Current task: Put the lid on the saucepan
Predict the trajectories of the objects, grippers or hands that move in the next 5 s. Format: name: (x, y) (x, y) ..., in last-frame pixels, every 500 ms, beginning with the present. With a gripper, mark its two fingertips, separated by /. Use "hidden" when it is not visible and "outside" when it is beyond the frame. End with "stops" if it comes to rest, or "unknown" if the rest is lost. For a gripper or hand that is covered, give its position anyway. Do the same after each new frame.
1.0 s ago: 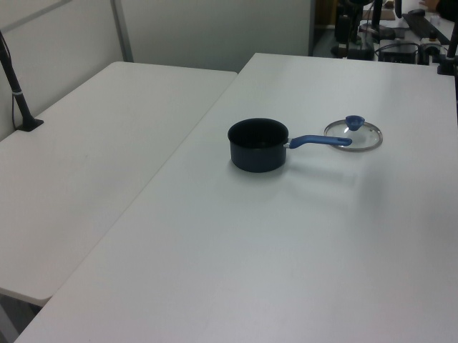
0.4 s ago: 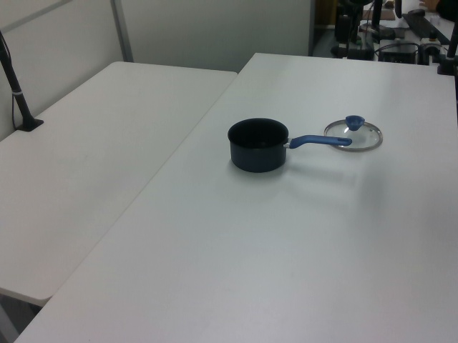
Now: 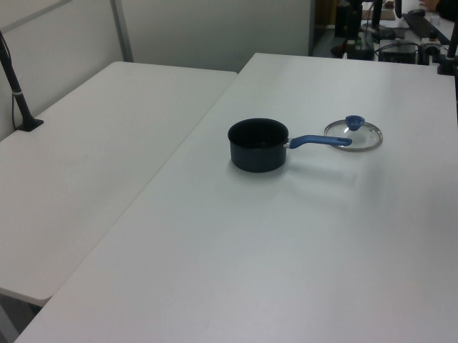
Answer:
glass lid with blue knob: (354, 134) (354, 134) (354, 134) (353, 134) (350, 126) (319, 78) (272, 102) (262, 119) (258, 131) stops
gripper: (351, 38)/(350, 52) (357, 64)/(357, 78) (356, 106)/(348, 121) (356, 117)/(347, 131) (354, 115)/(347, 125) (325, 64)/(315, 71) (280, 93)/(267, 99) (268, 113)/(253, 119) (270, 115)/(250, 127) (284, 78)/(260, 88) (350, 23)/(327, 33)

